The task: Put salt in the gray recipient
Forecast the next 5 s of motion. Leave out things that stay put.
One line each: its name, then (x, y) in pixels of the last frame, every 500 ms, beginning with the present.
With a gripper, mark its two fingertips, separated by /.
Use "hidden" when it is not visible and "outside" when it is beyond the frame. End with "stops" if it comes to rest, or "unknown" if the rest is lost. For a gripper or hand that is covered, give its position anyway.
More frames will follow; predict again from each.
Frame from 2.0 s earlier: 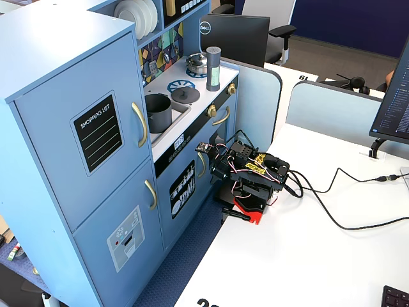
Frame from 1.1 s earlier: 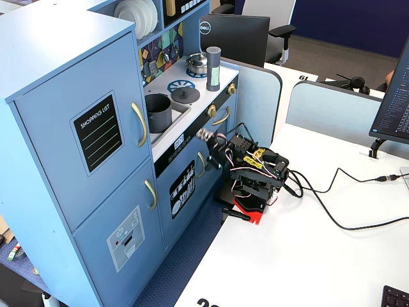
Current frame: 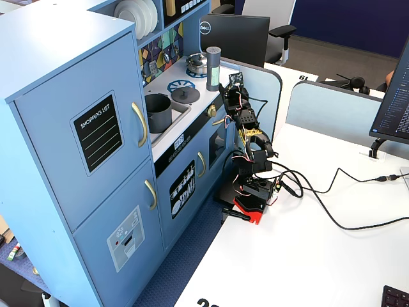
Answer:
gray salt shaker with green label: (213, 69) (213, 69) (213, 69) (213, 69) (209, 65) (202, 59) (182, 68) (161, 76) (156, 81) (155, 84) (154, 88)
black robot gripper: (220, 83)/(230, 86) (204, 74)/(225, 74) (201, 70)/(220, 68) (196, 66)/(218, 64) (193, 60)/(213, 59) (191, 54)/(206, 55) (173, 60)/(181, 67) (156, 65)/(157, 79) (151, 69)/(151, 85) (150, 73)/(149, 89) (150, 77)/(148, 93)

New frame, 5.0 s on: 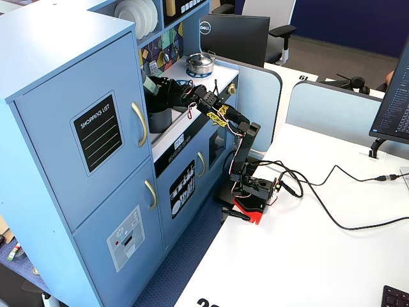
gray salt shaker with green label: (154, 88) (153, 89) (152, 90) (155, 83) (170, 65) (203, 59) (211, 62) (212, 67) stops
black robot gripper: (150, 77)/(148, 93) (148, 77)/(146, 94) (146, 77)/(145, 94) (151, 77)/(150, 82) (169, 68)/(172, 57) (195, 51)/(209, 55) (200, 58)/(216, 57) (201, 62)/(217, 60) (202, 69)/(217, 67) (205, 92)/(215, 91) (208, 116)/(213, 115)

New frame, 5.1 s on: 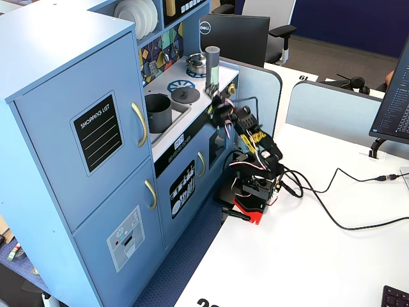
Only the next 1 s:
black robot gripper: (208, 121)/(213, 120) (202, 164)/(204, 163) (210, 183)/(212, 182)

